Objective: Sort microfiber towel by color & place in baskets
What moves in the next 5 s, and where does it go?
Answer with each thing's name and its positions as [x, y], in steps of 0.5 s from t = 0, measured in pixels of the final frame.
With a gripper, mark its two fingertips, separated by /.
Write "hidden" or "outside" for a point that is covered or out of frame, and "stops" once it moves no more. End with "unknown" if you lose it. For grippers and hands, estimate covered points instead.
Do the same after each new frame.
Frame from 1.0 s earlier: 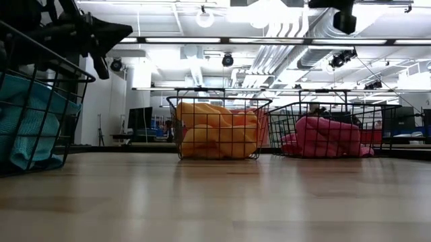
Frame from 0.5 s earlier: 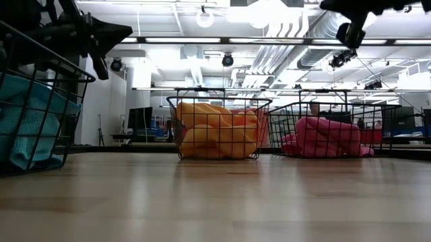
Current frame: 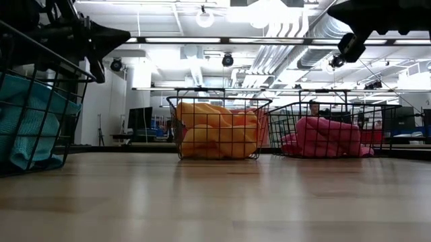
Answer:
robot's left gripper: [132, 35]/[132, 35] [117, 23]/[117, 22] [114, 47]/[114, 47] [113, 64]/[113, 64] [113, 63]/[113, 62] [113, 63]/[113, 63] [93, 48]/[93, 47] stops
robot's right gripper: [328, 13]/[328, 13] [333, 18]/[333, 18] [325, 54]/[325, 54] [338, 73]/[338, 73] [340, 51]/[340, 51] [340, 58]/[340, 58] stops

